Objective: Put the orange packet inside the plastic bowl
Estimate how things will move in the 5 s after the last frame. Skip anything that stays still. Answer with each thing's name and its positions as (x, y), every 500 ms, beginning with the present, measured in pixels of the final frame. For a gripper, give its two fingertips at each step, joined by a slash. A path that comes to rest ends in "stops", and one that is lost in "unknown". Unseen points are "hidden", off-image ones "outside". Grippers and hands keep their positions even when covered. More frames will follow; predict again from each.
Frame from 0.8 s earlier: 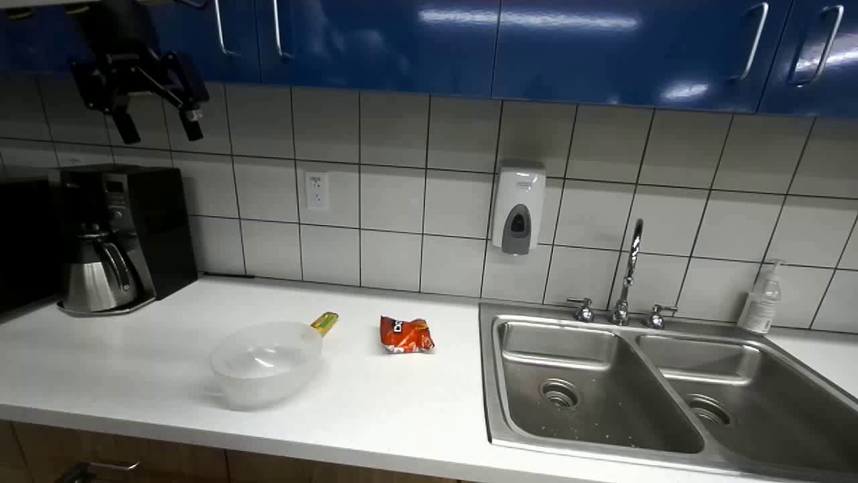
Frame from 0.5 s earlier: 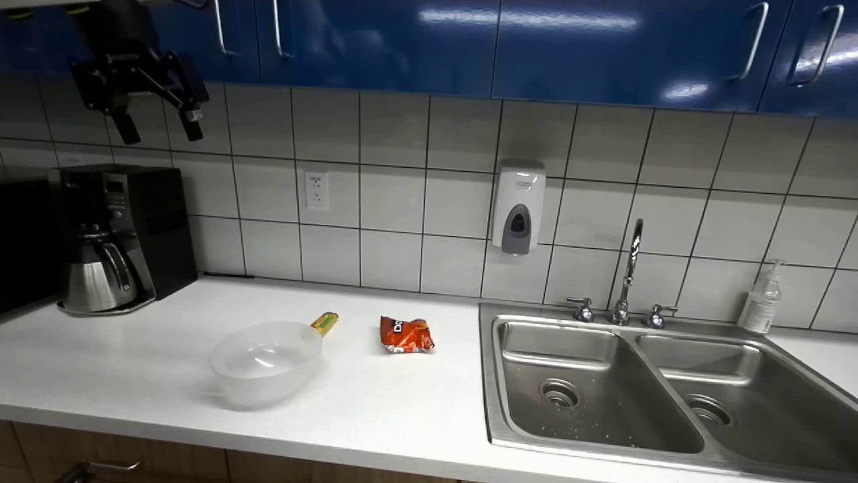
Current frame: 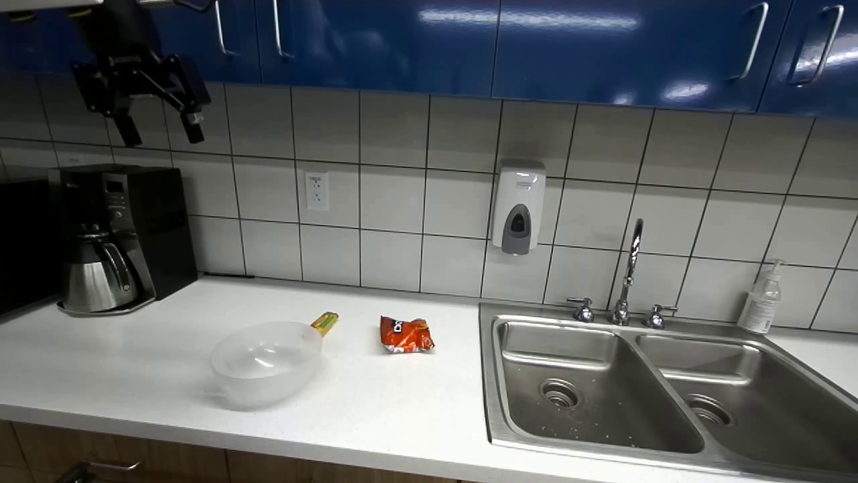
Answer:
gripper: (199, 141)/(139, 145) (217, 167)/(161, 168) (252, 198)/(202, 195) (287, 230)/(243, 224) (325, 262)/(287, 253) (361, 286)/(330, 274) (391, 308)/(366, 296) (407, 324)/(388, 311) (413, 330)/(398, 317) (418, 334)/(405, 323) (416, 334)/(410, 329)

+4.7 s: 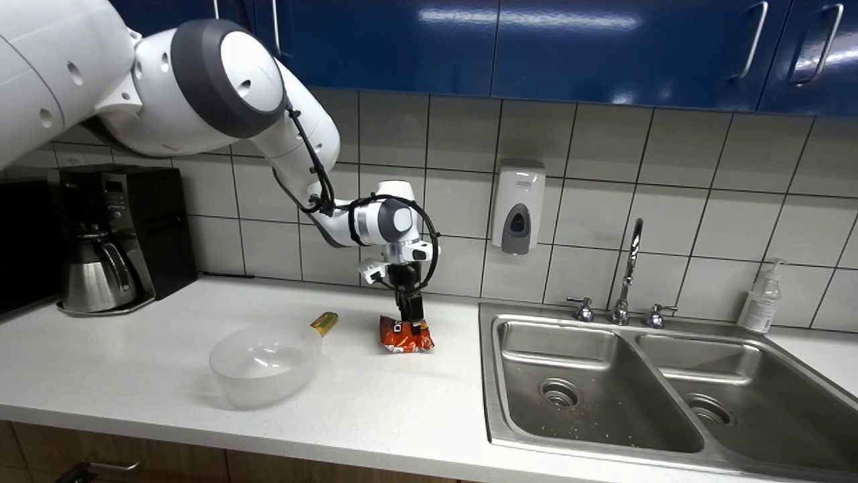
orange chip packet: (406, 335) (410, 328) (413, 321) (400, 312) (377, 301) (351, 293) (313, 297) (286, 312) (261, 329) (257, 347) (257, 365)
gripper: (418, 336)/(407, 326) (415, 333)/(412, 330) (416, 326)/(416, 326) (418, 284)/(418, 284) (394, 274)/(394, 274) (358, 283)/(358, 283) (320, 286)/(320, 286) (287, 299)/(286, 299) (267, 316)/(267, 316) (267, 338)/(266, 338) (276, 339)/(257, 334)

